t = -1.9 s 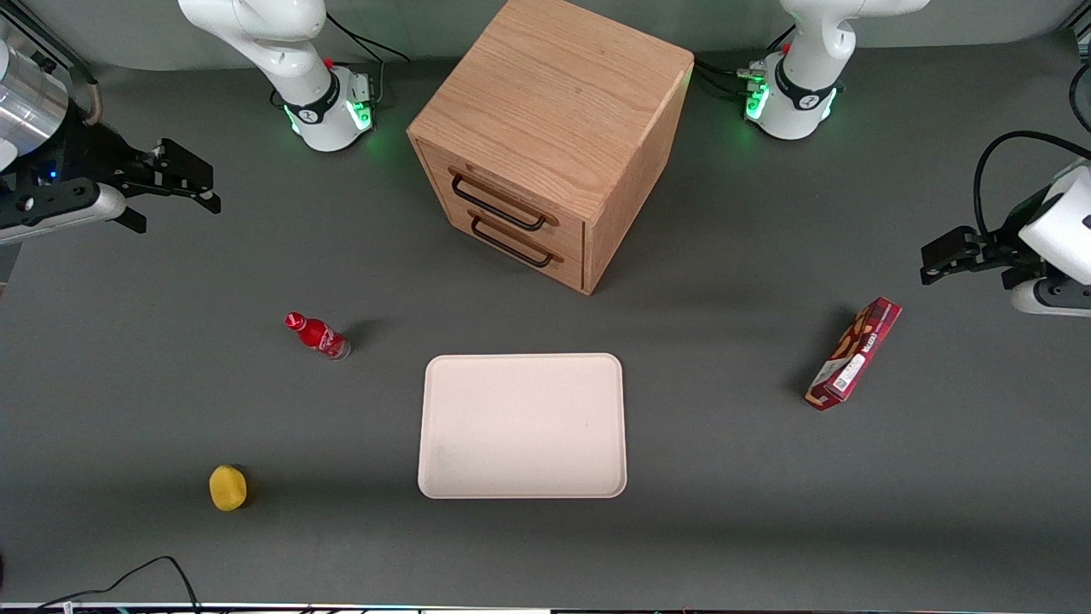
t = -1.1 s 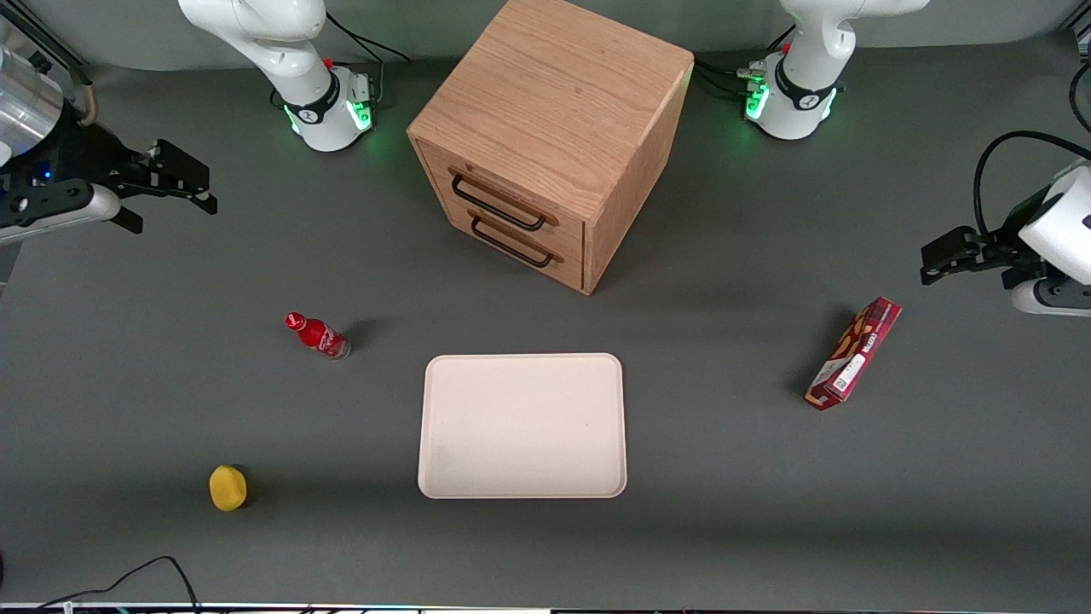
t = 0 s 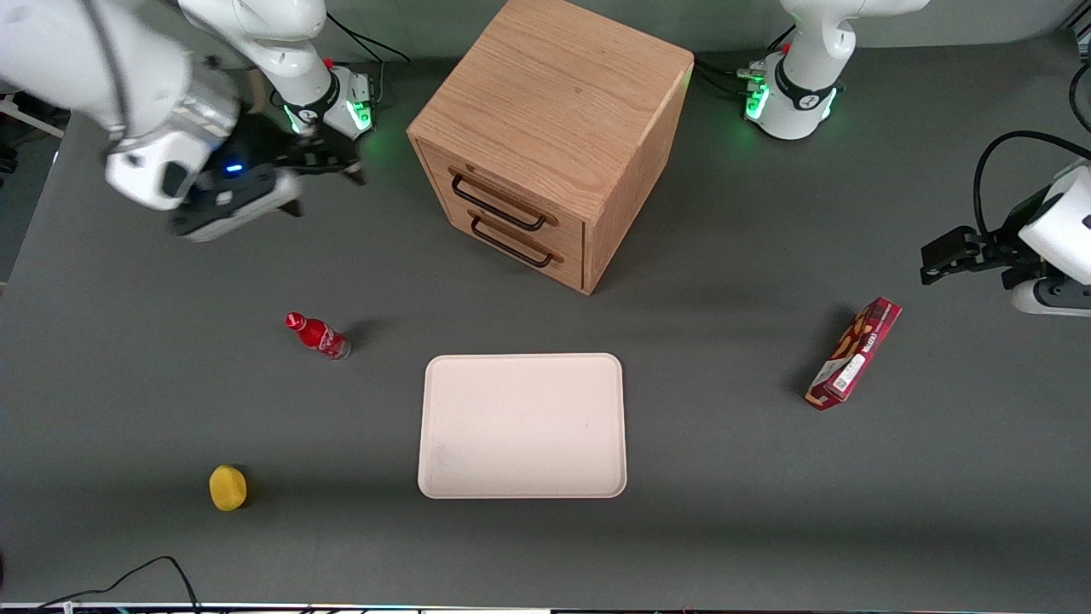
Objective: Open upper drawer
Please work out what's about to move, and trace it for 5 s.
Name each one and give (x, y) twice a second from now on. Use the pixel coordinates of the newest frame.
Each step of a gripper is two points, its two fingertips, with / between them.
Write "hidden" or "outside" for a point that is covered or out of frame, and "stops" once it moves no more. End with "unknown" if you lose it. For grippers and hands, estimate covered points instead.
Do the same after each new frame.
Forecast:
gripper: (303, 209)/(361, 180) (394, 239)/(443, 197) (423, 255)/(461, 206) (451, 255)/(483, 206) (466, 254)/(496, 207) (467, 249)/(495, 203) (469, 239)/(498, 194) (470, 243)/(499, 199) (474, 247)/(504, 204) stops

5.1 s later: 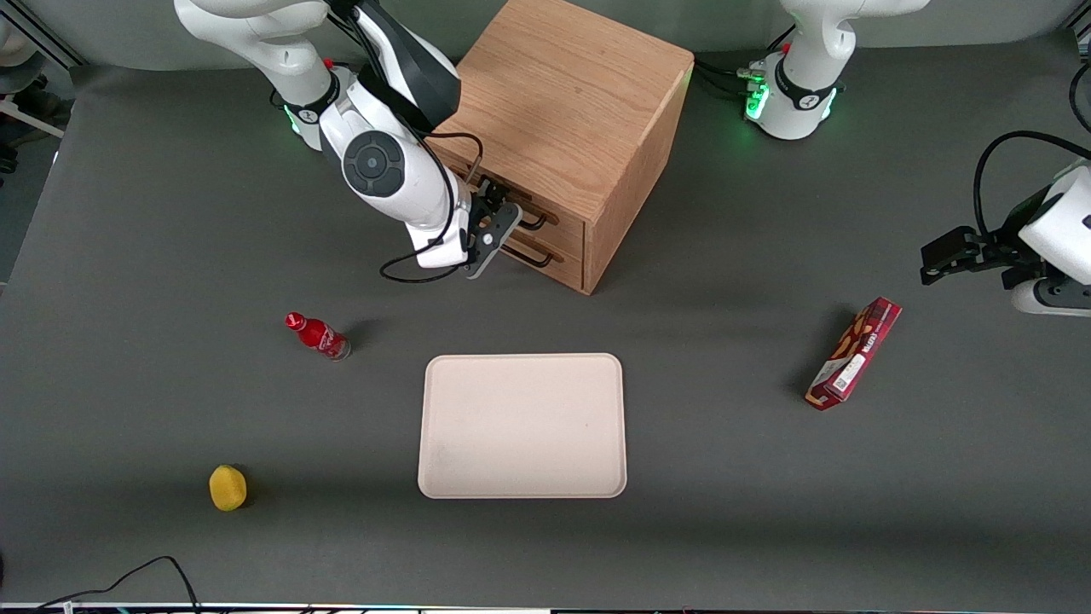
wooden upper drawer with black handle: (539, 140) (539, 140) (539, 140) (530, 153) (517, 174) (507, 191) (495, 209) (486, 223) (477, 236) (471, 246) (466, 254)
gripper: (470, 250)/(501, 209) (472, 251)/(503, 210) (479, 259)/(509, 217) (467, 278)/(498, 237) (457, 294)/(489, 253) (442, 311)/(474, 269) (430, 327)/(462, 285) (416, 346)/(448, 304) (408, 358)/(439, 316) (396, 371)/(428, 329) (392, 378)/(424, 335)

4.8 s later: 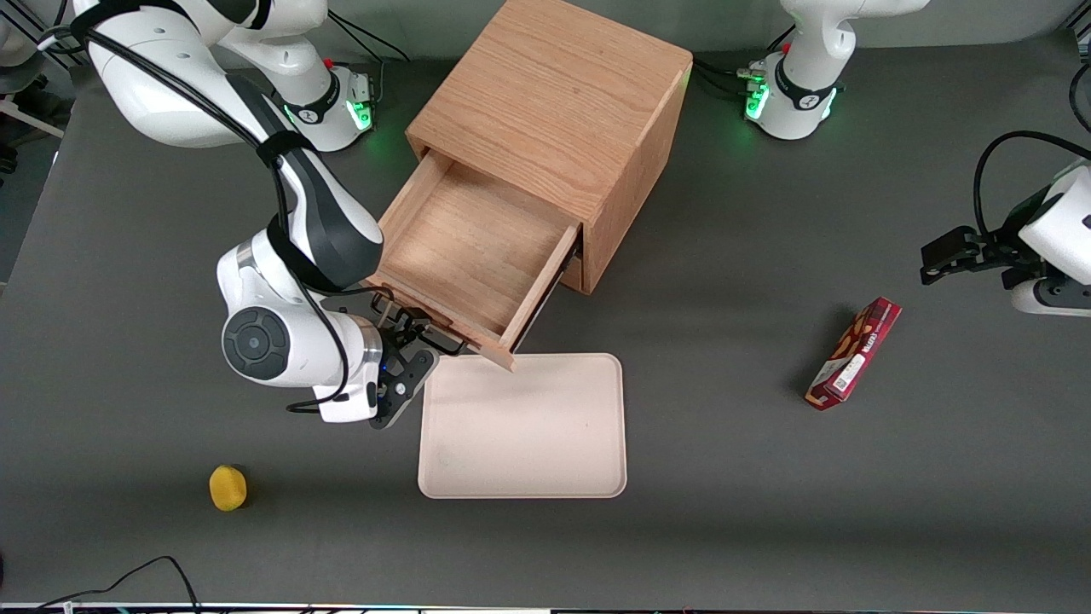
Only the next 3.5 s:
gripper: (393, 376)/(426, 334) (388, 382)/(420, 339) (380, 383)/(413, 339) (370, 385)/(404, 340) (308, 367)/(349, 319) (207, 334)/(261, 296) (138, 294)/(199, 285) (123, 258)/(187, 252)

